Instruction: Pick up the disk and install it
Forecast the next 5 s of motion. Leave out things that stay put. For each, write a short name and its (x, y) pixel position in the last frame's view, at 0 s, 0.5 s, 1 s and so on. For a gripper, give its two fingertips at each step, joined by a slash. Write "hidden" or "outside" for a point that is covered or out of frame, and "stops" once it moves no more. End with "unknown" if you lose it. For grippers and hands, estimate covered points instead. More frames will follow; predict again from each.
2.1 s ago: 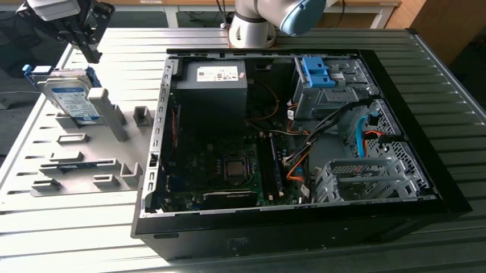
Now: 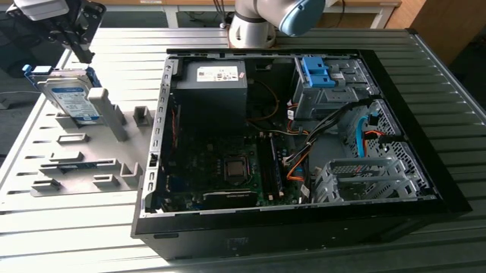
gripper: (90, 61)/(90, 61) (83, 61)/(83, 61) (81, 61)/(81, 61) (80, 61)/(80, 61) (79, 61)/(79, 61) (79, 61)/(79, 61) (77, 61)/(76, 61) (63, 61)/(63, 61) (51, 61)/(50, 61) (49, 60)/(48, 60) (44, 60)/(44, 60)

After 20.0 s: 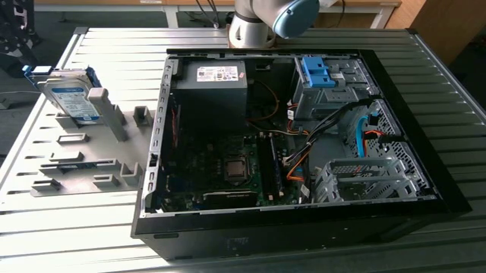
gripper: (34, 64)/(34, 64) (34, 64)/(34, 64) (34, 64)/(34, 64) (34, 64)/(34, 64) (34, 64)/(33, 65) (35, 63)/(32, 66) (38, 59)/(29, 70) (40, 56)/(26, 72) stops

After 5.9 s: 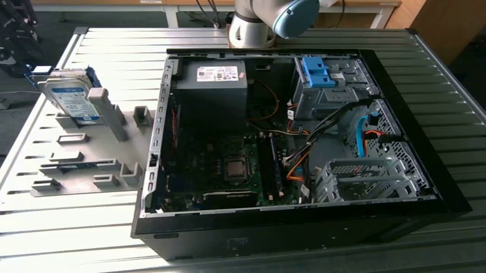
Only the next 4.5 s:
gripper: (40, 56)/(26, 72) (39, 56)/(27, 72) (39, 56)/(27, 72) (39, 56)/(27, 73) (40, 57)/(28, 73) (43, 58)/(32, 74) (45, 60)/(35, 76) (47, 63)/(36, 79) stops

